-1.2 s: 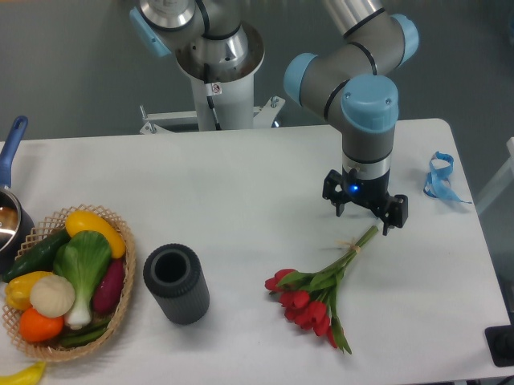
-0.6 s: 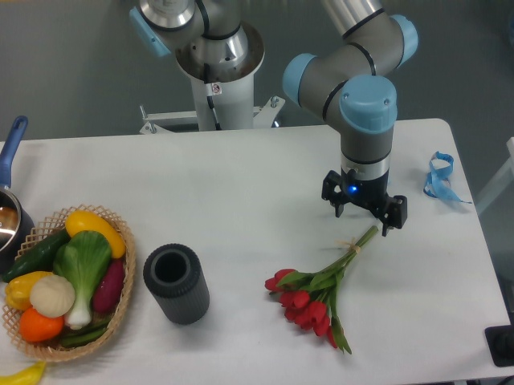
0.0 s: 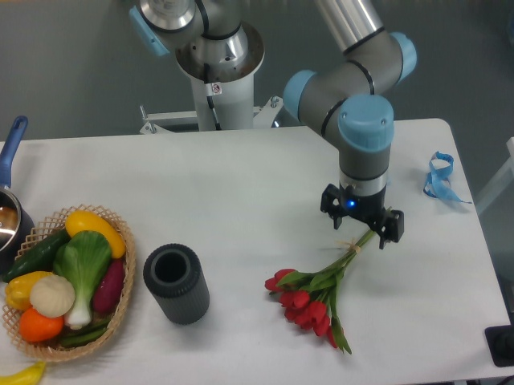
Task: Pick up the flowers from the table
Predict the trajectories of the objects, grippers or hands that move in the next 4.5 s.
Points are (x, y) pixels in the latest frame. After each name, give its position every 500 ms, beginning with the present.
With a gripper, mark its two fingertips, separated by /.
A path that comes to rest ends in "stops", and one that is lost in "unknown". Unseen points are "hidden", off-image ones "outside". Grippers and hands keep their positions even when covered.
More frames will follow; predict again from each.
bouquet of red tulips: (321, 289) (321, 289) (321, 289) (319, 287) (320, 286) (329, 285) (346, 278) (357, 274) (363, 272) (368, 271)
gripper: (382, 242)/(340, 224) (364, 266)/(325, 245) (356, 272)/(320, 251) (348, 274)/(321, 257) (338, 269)/(330, 264) (339, 263)/(339, 263) (361, 255)/(361, 255) (376, 247)/(376, 247) (383, 239)/(383, 239) (383, 241)/(383, 241)

